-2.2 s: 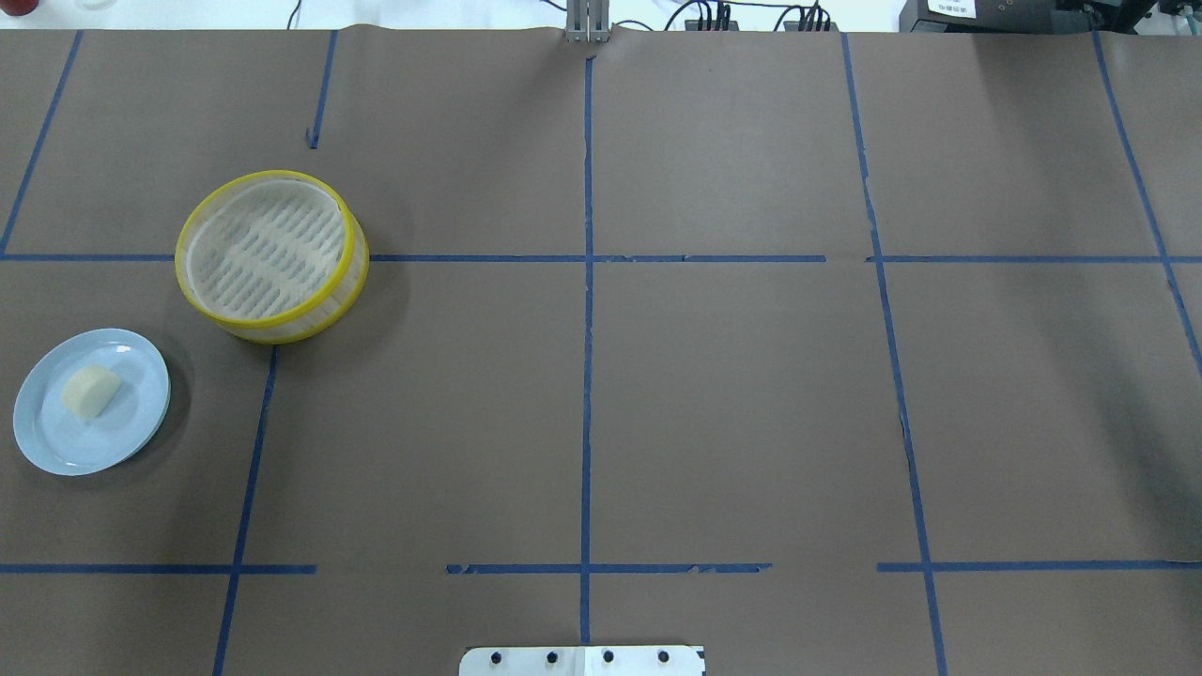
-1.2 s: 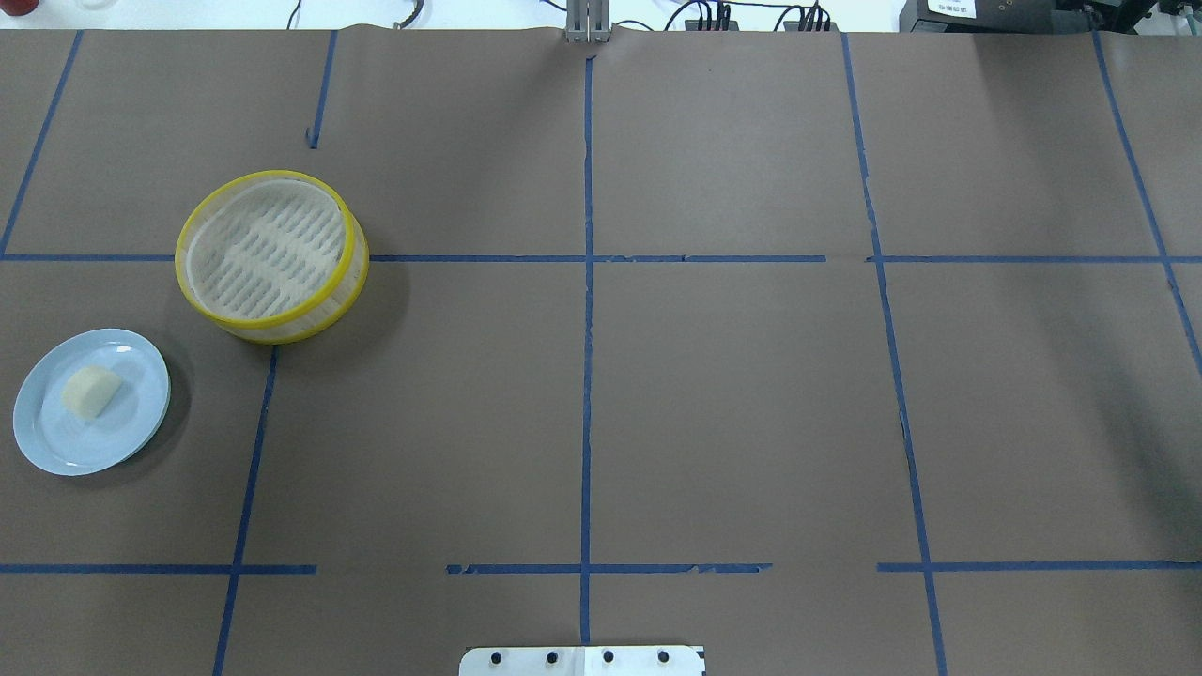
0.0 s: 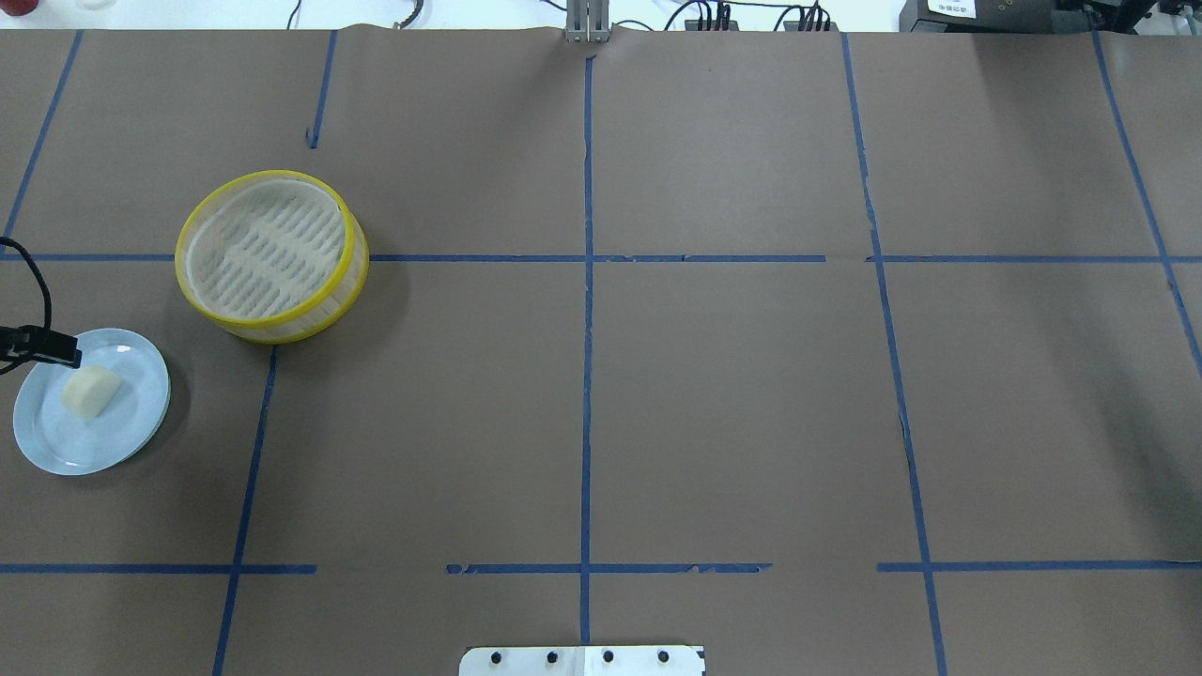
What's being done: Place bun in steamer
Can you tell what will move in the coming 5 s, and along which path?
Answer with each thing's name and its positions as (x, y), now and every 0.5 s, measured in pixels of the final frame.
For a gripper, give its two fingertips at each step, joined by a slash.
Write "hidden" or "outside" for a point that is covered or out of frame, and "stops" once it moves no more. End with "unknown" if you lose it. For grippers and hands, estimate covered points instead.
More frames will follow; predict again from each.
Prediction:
white bun: (90, 391) (89, 391) (87, 393) (85, 396) (87, 401) (92, 360) (99, 287) (106, 215) (155, 180) (217, 214) (257, 250)
robot's left gripper: outside/(75, 359) (24, 376)/(98, 377) (42, 380)/(115, 384) (57, 384)/(111, 388) (86, 394)/(101, 395) (100, 396)/(105, 396) (81, 343)/(86, 343) (85, 200)/(92, 201) (175, 173)/(182, 174) (229, 214)/(241, 215) (262, 247)/(273, 248)

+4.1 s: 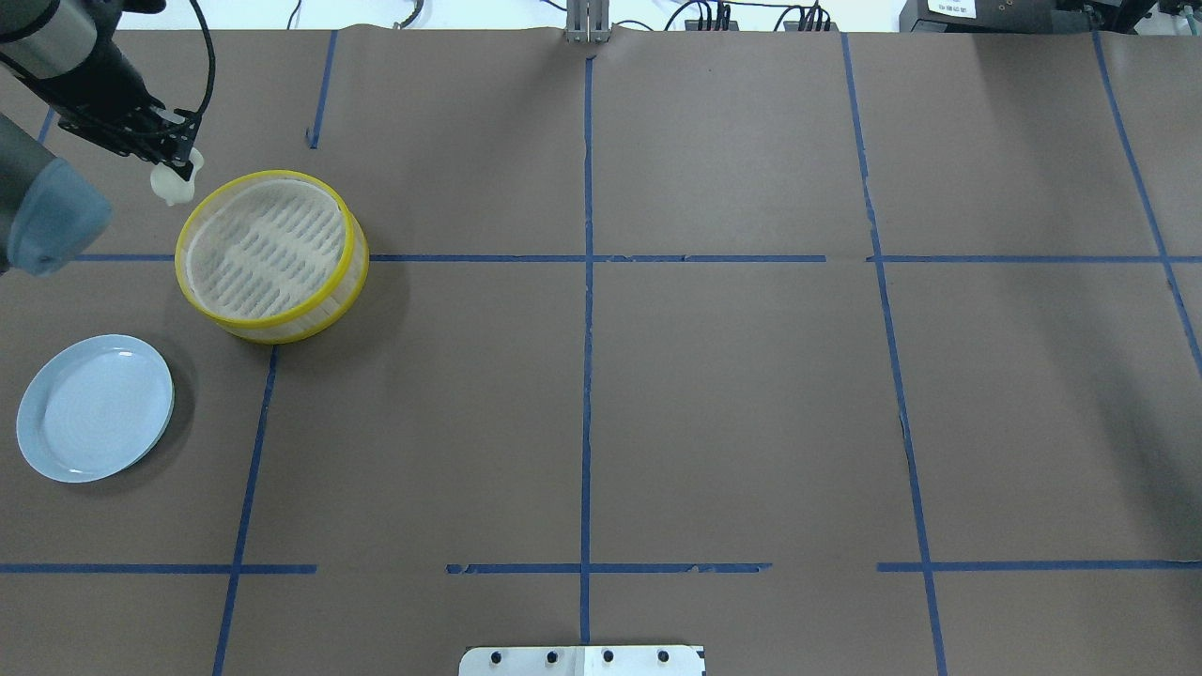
white bun: (175, 178) (231, 226) (260, 254) (263, 257) (266, 259) (271, 262) (279, 263) stops
robot's left gripper: (192, 179)/(199, 180) (240, 227)/(251, 229) (263, 250)/(275, 251) (256, 250)/(282, 253) (251, 247)/(283, 250) (250, 246)/(285, 249) (240, 238)/(290, 243) (171, 169)/(243, 173) outside/(31, 159) outside outside

